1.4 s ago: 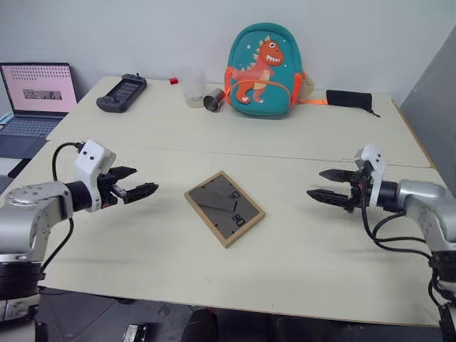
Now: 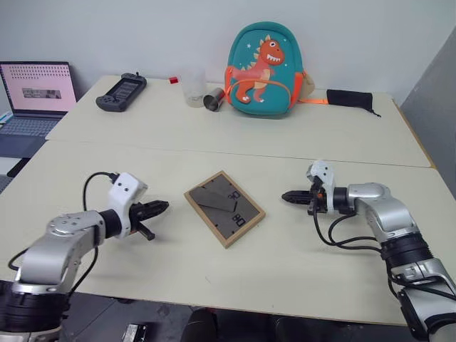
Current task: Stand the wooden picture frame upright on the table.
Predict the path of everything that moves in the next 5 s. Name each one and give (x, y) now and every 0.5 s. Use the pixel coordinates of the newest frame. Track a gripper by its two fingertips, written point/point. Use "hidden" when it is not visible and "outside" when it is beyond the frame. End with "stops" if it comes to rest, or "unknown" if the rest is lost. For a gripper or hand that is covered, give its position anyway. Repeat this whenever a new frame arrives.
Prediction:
wooden picture frame: (224, 207) (224, 209) (224, 208) (223, 207) (223, 207) (236, 205) (249, 203) (253, 202) (250, 202) (247, 202) (242, 198)
left gripper: (169, 204)/(168, 203) (189, 198)/(188, 197) (198, 188)/(198, 186) (201, 185)/(201, 183) (200, 186)/(199, 185) (212, 195)/(211, 194) (223, 204)/(223, 202) (227, 206)/(226, 205) (223, 204)/(221, 204) (219, 201)/(217, 203) (231, 206)/(227, 208)
right gripper: (281, 197)/(282, 195) (261, 216)/(261, 214) (252, 224)/(252, 222) (250, 222)/(251, 220) (256, 216)/(257, 215) (266, 214)/(267, 213) (275, 212)/(276, 210) (280, 210)/(281, 208) (281, 207)/(282, 206) (283, 204)/(283, 203) (271, 206)/(271, 205)

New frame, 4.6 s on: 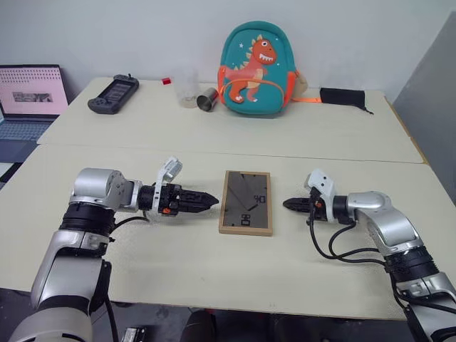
wooden picture frame: (247, 202) (241, 197) (236, 195) (234, 187) (242, 182) (243, 181) (239, 180) (232, 186) (235, 190) (243, 178) (252, 167)
left gripper: (219, 201)/(216, 202) (234, 207)/(230, 209) (239, 212)/(236, 215) (237, 209)/(234, 212) (246, 209)/(243, 212) (247, 209)/(244, 212) (243, 208)/(240, 211) (235, 211)/(232, 214) (239, 215)/(236, 218) (218, 203)/(213, 207) (198, 190)/(191, 196)
right gripper: (283, 204)/(284, 202) (268, 207)/(268, 205) (264, 206)/(264, 205) (277, 194)/(278, 193) (253, 173)/(259, 159) (231, 185)/(247, 158) (258, 190)/(264, 168) (286, 160)/(279, 192) (249, 157)/(252, 186) (253, 158)/(256, 179) (258, 160)/(261, 172)

